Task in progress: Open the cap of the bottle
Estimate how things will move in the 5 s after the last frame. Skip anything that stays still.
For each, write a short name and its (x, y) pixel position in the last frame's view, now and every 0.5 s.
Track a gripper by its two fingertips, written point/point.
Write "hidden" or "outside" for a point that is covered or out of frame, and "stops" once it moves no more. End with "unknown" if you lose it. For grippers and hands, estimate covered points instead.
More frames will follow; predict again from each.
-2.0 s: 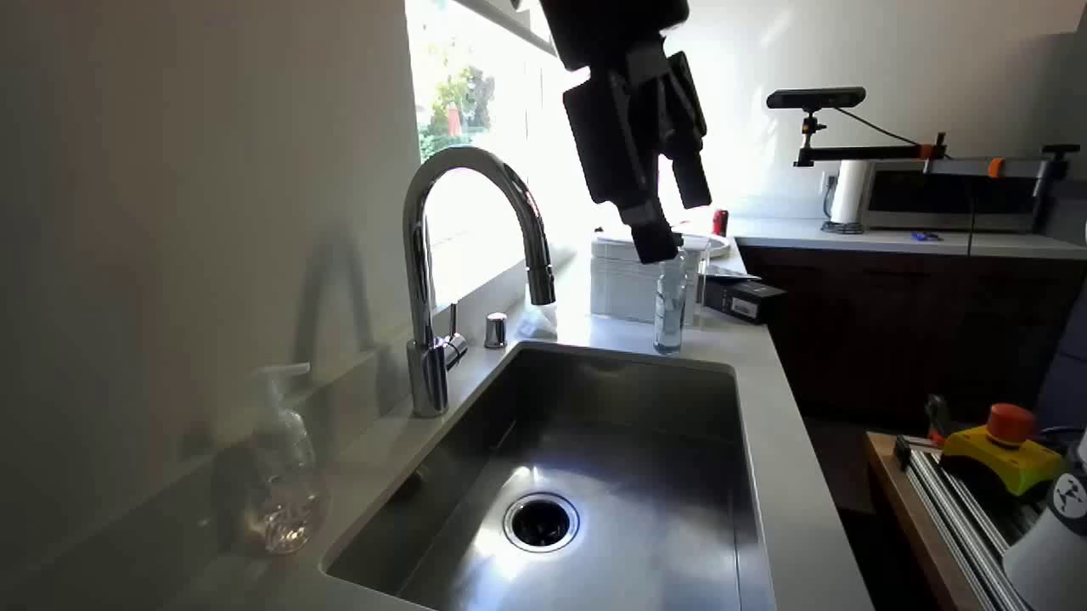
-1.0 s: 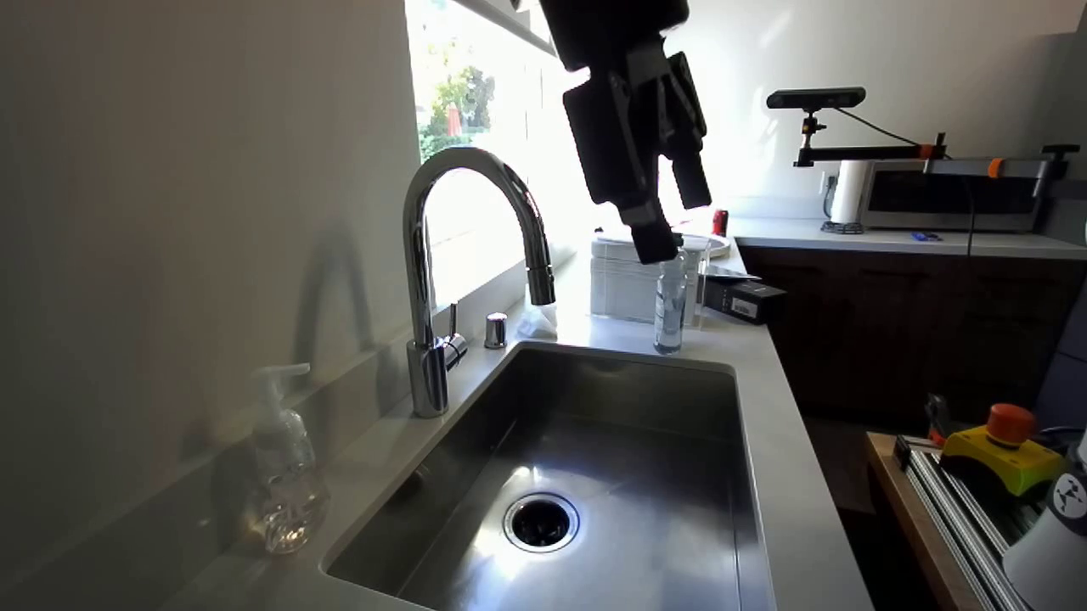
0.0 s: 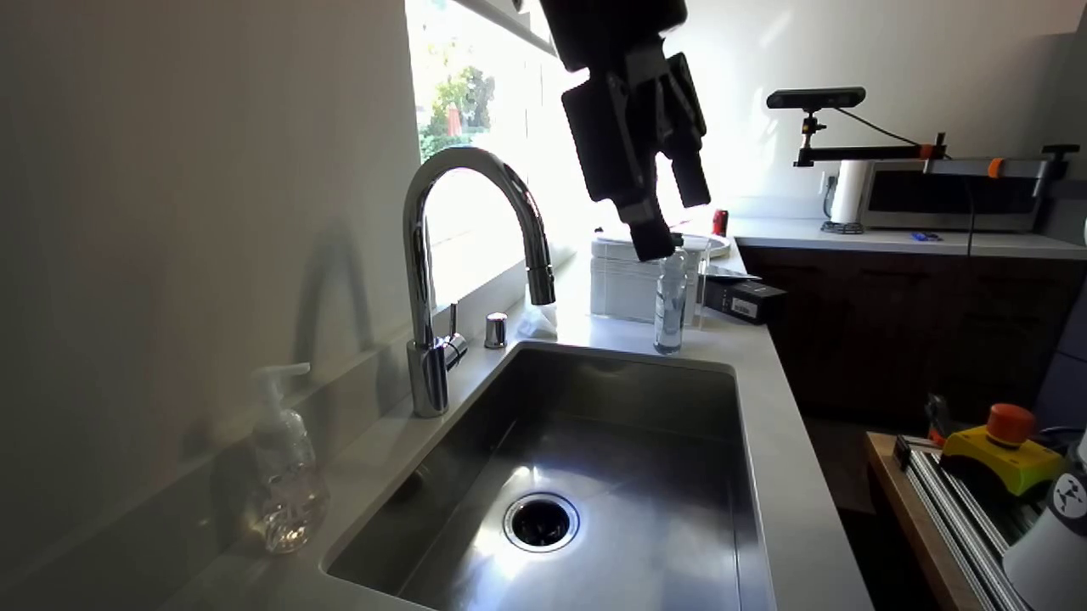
gripper: (693, 209)/(658, 255) (710, 169)/(663, 199) (730, 129)/(676, 148) (732, 132)/(676, 152) (720, 132)/(666, 143) (699, 137)/(656, 138) (707, 149)/(672, 148) (727, 150)/(692, 150) (723, 150)/(697, 152) (719, 160)/(711, 167) (708, 171)/(703, 185)

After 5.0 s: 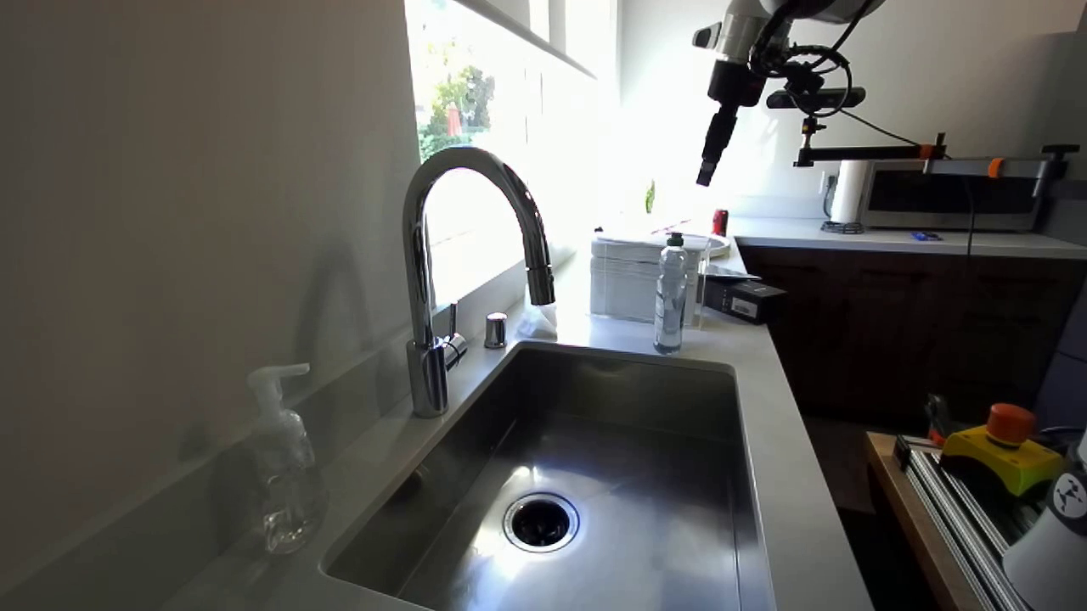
gripper: (708, 171)/(703, 185) (715, 188)/(711, 206) (714, 188)/(710, 208) (705, 197)/(701, 223) (694, 205)/(689, 231) (688, 208)/(681, 235) stops

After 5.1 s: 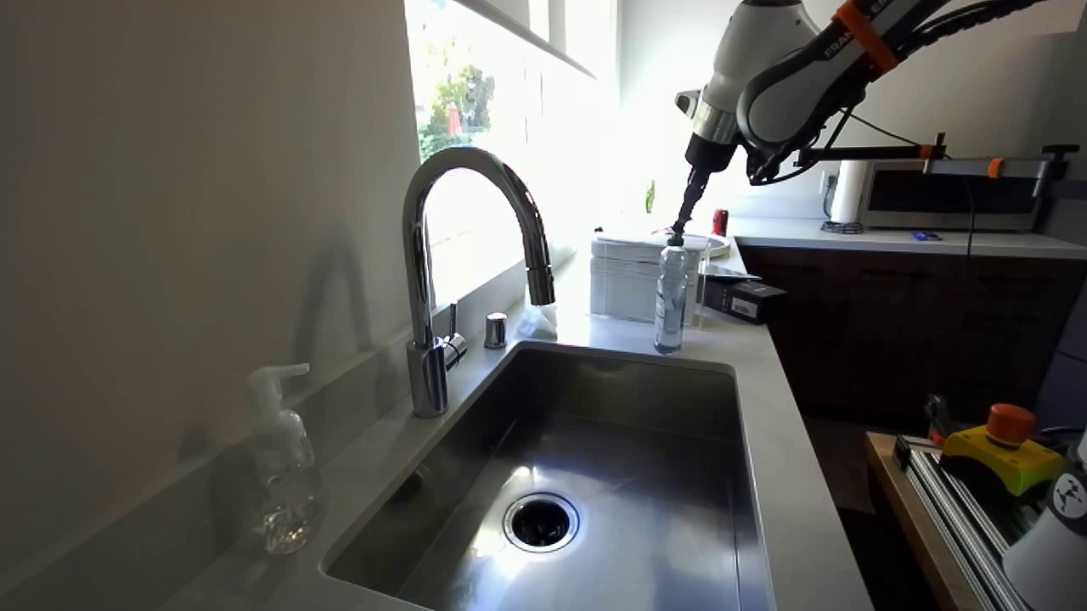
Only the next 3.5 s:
gripper: (685, 205)/(677, 228) (684, 201)/(676, 223) (690, 201)/(681, 223) (692, 199)/(683, 221) (692, 190)/(681, 215) (692, 196)/(677, 217) (704, 198)/(687, 215) (719, 188)/(702, 203)

